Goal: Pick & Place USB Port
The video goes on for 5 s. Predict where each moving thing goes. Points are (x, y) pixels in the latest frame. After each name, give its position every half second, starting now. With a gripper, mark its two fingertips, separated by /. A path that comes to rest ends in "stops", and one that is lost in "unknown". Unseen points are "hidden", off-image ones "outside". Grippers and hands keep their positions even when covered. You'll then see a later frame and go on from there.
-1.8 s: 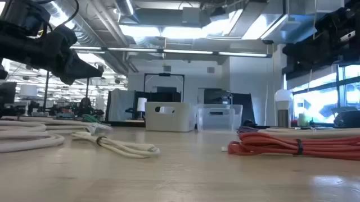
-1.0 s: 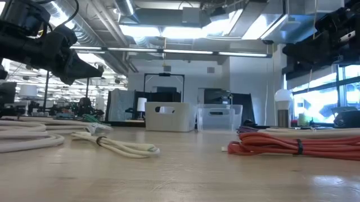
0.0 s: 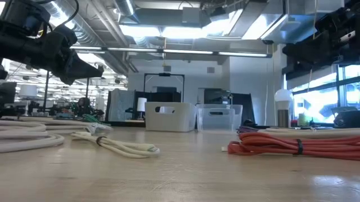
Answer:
robot's left gripper: (102, 76)/(102, 76) (102, 76)/(102, 76) (104, 71)/(104, 71) (102, 46)/(102, 46) (98, 43)/(98, 42) outside outside (101, 41)/(101, 40) (97, 52)/(97, 52) stops
robot's right gripper: (282, 49)/(282, 50) (282, 49)/(282, 50) (283, 39)/(282, 40) (292, 7)/(291, 8) (282, 25)/(282, 25) outside (252, 1)/(252, 2) (271, 65)/(271, 65) (270, 94)/(265, 96) (261, 119)/(257, 118) (263, 137)/(260, 136)

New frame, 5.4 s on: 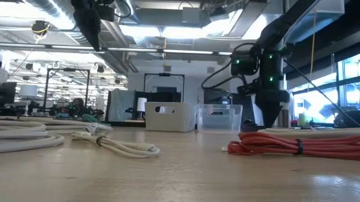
purple cable bundle: (263, 130) (258, 72) (219, 60) (217, 97) (216, 112) (218, 121) (220, 123) stops
robot's left gripper: (98, 52)/(98, 52) (102, 51)/(102, 51) (107, 50)/(107, 50) (107, 50)/(107, 50) (107, 50)/(107, 50) (107, 50)/(107, 50) (107, 50)/(107, 50) (107, 50)/(107, 50) (101, 51)/(101, 51) (90, 66)/(93, 65) (86, 98)/(97, 97)
robot's right gripper: (267, 129)/(267, 129) (247, 63)/(247, 63) (210, 57)/(210, 57) (210, 96)/(210, 96) (212, 110)/(212, 110) (215, 120)/(215, 120) (215, 121)/(216, 121) (212, 118)/(218, 120) (218, 73)/(221, 75) (233, 41)/(235, 43) (235, 40)/(236, 41)

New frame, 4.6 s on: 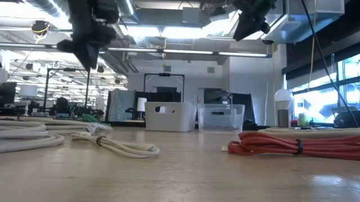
green cable bundle: (90, 120) (90, 120) (96, 117) (101, 113) (128, 58) (154, 2) (161, 1) (168, 1) (169, 1) (178, 2) (199, 5)
robot's left gripper: (88, 73)/(93, 71) (86, 103)/(97, 103) (89, 127)/(98, 129) (103, 113)/(104, 113) (143, 19)/(143, 18) outside outside outside outside outside outside
robot's right gripper: (234, 39)/(236, 41) (235, 40)/(236, 41) (235, 41)/(237, 42) (235, 41)/(237, 42) (228, 34)/(230, 36) outside outside outside outside outside (190, 1)/(191, 2)

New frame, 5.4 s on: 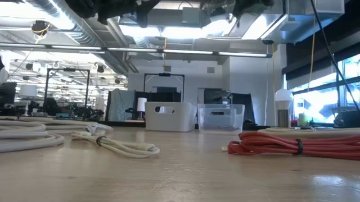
green cable bundle: (251, 10) (237, 59) (229, 82) (222, 104) (222, 117) (222, 120) stops
robot's left gripper: (160, 0)/outside (160, 13)/(157, 5) (161, 14)/(158, 6) (161, 15)/(159, 7) (161, 15)/(159, 7) (161, 15)/(159, 7) (161, 15)/(159, 7) (161, 14)/(158, 6) stops
robot's right gripper: (234, 20)/(234, 20) (223, 68)/(224, 68) (216, 87)/(216, 87) (212, 103)/(213, 103) (211, 118)/(212, 118) (211, 126)/(212, 126) (203, 118)/(211, 119) (218, 70)/(221, 74) (260, 18)/(258, 30) (313, 39)/(306, 58) (313, 116)/(306, 126)

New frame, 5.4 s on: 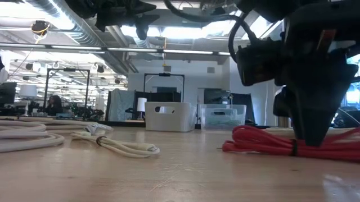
red cable bundle: (296, 145) (263, 109) (230, 73) (218, 66) (220, 79) (223, 96) (225, 110) (229, 121) (229, 117) (229, 105) (228, 114)
robot's right gripper: (314, 148)/(308, 154) (276, 83)/(276, 85) (217, 44)/(218, 44) (213, 71)/(214, 71) (218, 80)/(218, 80) (220, 103)/(221, 103) (221, 114)/(221, 114) (223, 124)/(223, 124) (219, 118)/(224, 119) (217, 107)/(224, 109) (221, 110)/(227, 111)

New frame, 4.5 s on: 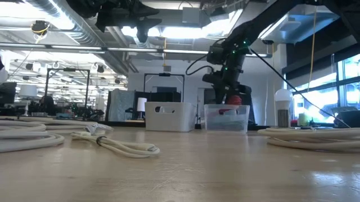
red cable bundle: (229, 105) (228, 114) (228, 116) stops
small white cable bundle: (115, 145) (115, 145) (115, 145) (115, 145) (115, 145) (115, 145) (115, 145) (113, 145) (103, 144) (81, 144) (51, 143)
robot's left gripper: (162, 20)/(159, 12) (162, 21)/(159, 13) (158, 20)/(155, 11) (144, 4)/outside (152, 17)/(149, 6) (116, 50)/(106, 37) (108, 97)/(90, 90) (137, 124)/(117, 120) (117, 147)/(97, 143) (67, 135)/(52, 129) (60, 150)/(45, 146)
robot's right gripper: (217, 107)/(224, 109) (221, 110)/(227, 111) (225, 96)/(228, 96) (259, 41)/(261, 42) (271, 27)/(273, 28) (269, 26)/(270, 26) stops

